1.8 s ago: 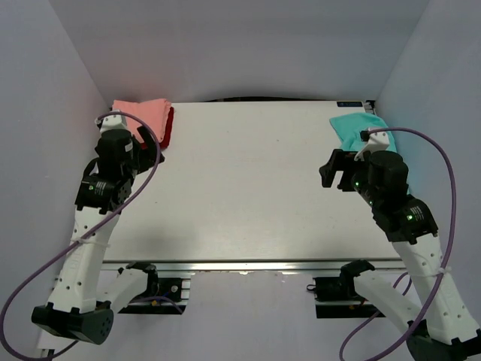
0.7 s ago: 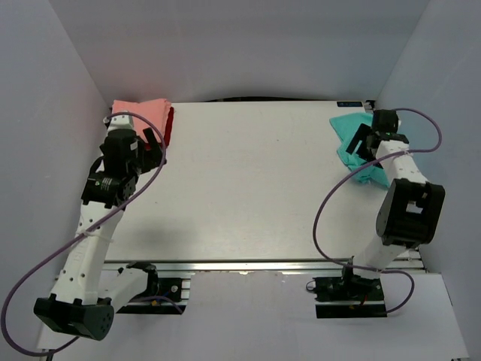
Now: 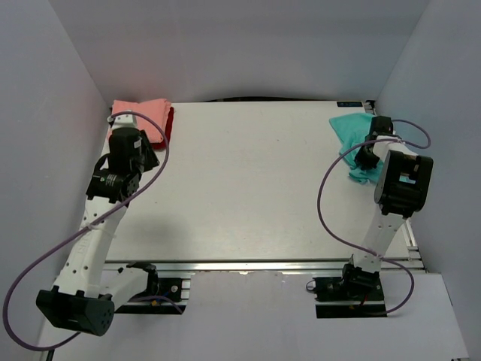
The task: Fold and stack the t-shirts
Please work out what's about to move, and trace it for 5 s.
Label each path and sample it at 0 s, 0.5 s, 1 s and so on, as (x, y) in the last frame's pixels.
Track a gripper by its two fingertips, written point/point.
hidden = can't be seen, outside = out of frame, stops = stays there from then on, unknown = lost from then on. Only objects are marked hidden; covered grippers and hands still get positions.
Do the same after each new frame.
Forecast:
teal t-shirt: (366, 148) (376, 138) (319, 143) (269, 152) (260, 175) (260, 176) (260, 176) (261, 177) (259, 177) stops
robot's left gripper: (140, 157)/(153, 153) (138, 157)/(142, 155) (142, 160)/(146, 159) (143, 161)/(147, 160) (142, 161)/(150, 158) (172, 164)/(176, 162) (207, 177)/(219, 171) (211, 177)/(222, 170) (210, 177)/(222, 170) (215, 178)/(226, 172) (221, 176)/(224, 174)
robot's right gripper: (360, 165)/(364, 167) (385, 118)/(385, 118) (363, 55)/(363, 55) (273, 131)/(273, 131) (245, 169)/(264, 165) (262, 140)/(286, 136) (266, 168)/(281, 168) (253, 176)/(268, 176) (248, 177)/(261, 178) (245, 170)/(259, 171) (251, 183)/(251, 183)

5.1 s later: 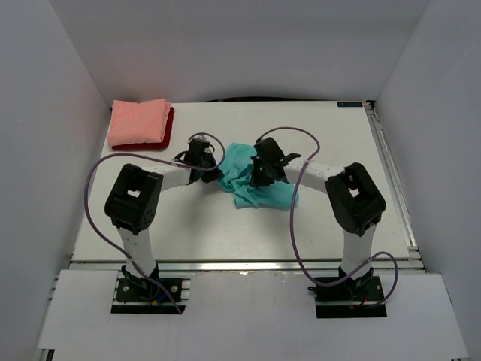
teal t-shirt: (256, 178) (247, 164) (255, 124) (258, 150) (256, 158) (253, 166) (244, 184) (256, 187) stops
robot's left gripper: (222, 175)/(223, 175) (207, 147)/(207, 147) (157, 104)/(157, 104) (137, 123)/(137, 123) (135, 129)/(135, 129) (126, 141)/(126, 141) (133, 146)/(133, 146) (171, 151)/(187, 148) (156, 136)/(175, 129) (158, 170)/(172, 165) (166, 169)/(180, 163)
robot's right gripper: (251, 183)/(251, 183) (265, 157)/(265, 157) (332, 111)/(332, 111) (370, 121)/(370, 121) (368, 128)/(368, 128) (375, 141)/(375, 141) (357, 152)/(357, 152) (320, 155)/(327, 157) (321, 152)/(343, 158) (312, 149)/(335, 153) (245, 211)/(264, 205)

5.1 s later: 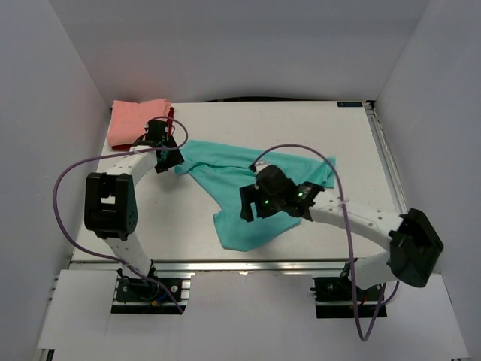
teal t-shirt: (256, 187) (256, 187) (256, 187) (256, 187) (257, 185) (260, 178) (263, 170) (252, 182) (247, 183) (250, 172) (250, 173)
robot's left gripper: (166, 169)/(180, 163) (167, 168)/(181, 162) (168, 167)/(181, 161) (177, 171)/(185, 169) (181, 165)/(181, 165) (160, 98)/(160, 98) (153, 117)/(153, 117) (146, 125)/(146, 125) (170, 134)/(170, 134) (179, 140)/(187, 137) (168, 122)/(182, 115)
robot's right gripper: (241, 215)/(260, 208) (217, 243)/(235, 232) (215, 243)/(232, 234) (215, 243)/(232, 234) (234, 237)/(234, 237) (287, 154)/(287, 154) (354, 133)/(354, 133) (366, 114)/(366, 114) (305, 101)/(305, 101) (296, 106)/(297, 106) (307, 100)/(328, 101)

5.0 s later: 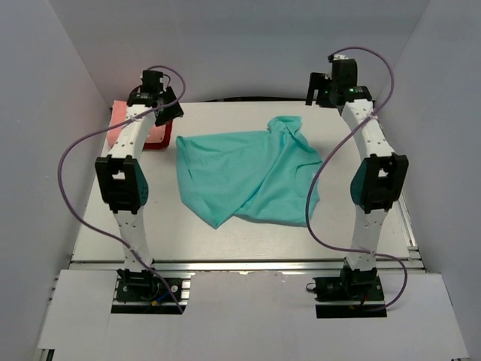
robot's left gripper: (167, 122)/(182, 115) (170, 156)/(185, 151) (183, 159)/(194, 156) (189, 157)/(195, 155) (191, 159)/(193, 158) (191, 157)/(191, 157) (191, 142)/(191, 142) stops
robot's right gripper: (307, 99)/(328, 101) (305, 134)/(323, 136) (304, 136)/(321, 137) (304, 134)/(320, 136) (304, 134)/(321, 136) (306, 142)/(322, 144) (311, 148)/(325, 151) (308, 153)/(321, 155) (308, 154)/(321, 156) (306, 157)/(318, 159) (260, 169)/(275, 168)

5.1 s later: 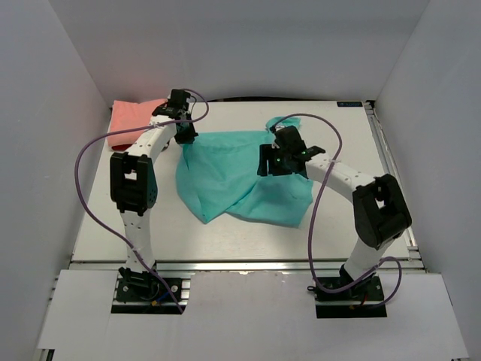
teal t-shirt: (247, 171) (247, 172) (248, 175) (248, 175) (248, 175) (248, 174) (250, 175) (254, 178) stops
robot's left gripper: (191, 142)/(191, 142) (191, 144)/(191, 144) (192, 144)/(192, 144) (192, 145)/(193, 145) (191, 145)/(191, 145) (191, 141)/(191, 141) (188, 115)/(188, 115) (189, 121)/(189, 121) (185, 118)/(185, 118) (176, 103)/(186, 95) (157, 126)/(164, 123)
robot's right gripper: (259, 172)/(274, 170) (243, 194)/(259, 193) (255, 202)/(255, 202) (255, 202)/(255, 202) (256, 202)/(256, 202) (256, 202)/(256, 202) (268, 210)/(268, 210) (275, 214)/(275, 214) (278, 216)/(278, 216) (260, 198)/(277, 193) (292, 171)/(311, 171)

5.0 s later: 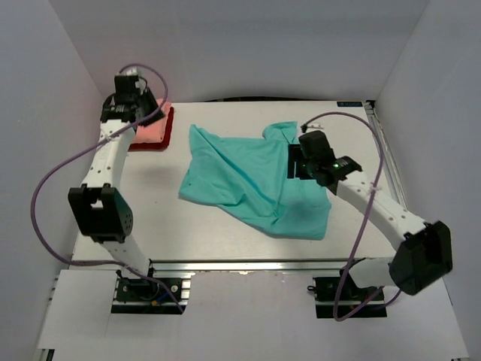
teal t-shirt: (256, 180) (256, 180) (256, 180) (256, 180) (256, 180) (256, 180) (252, 179) (250, 179) (250, 179) (249, 179) (243, 174)
robot's left gripper: (157, 118)/(165, 115) (158, 192)/(168, 188) (173, 189)/(183, 184) (172, 195)/(184, 190) (173, 196)/(185, 192) (184, 191)/(184, 191) (166, 177)/(166, 177) (167, 179)/(167, 179) (167, 179)/(167, 179) (167, 182)/(167, 182) (165, 169)/(165, 169)
robot's right gripper: (289, 170)/(308, 169) (312, 207)/(331, 211) (316, 211)/(336, 217) (318, 209)/(337, 216) (319, 208)/(337, 215) (320, 209)/(338, 216) (315, 212)/(332, 218) (303, 225)/(319, 231) (298, 237)/(315, 242) (301, 235)/(312, 238) (303, 198)/(303, 198)

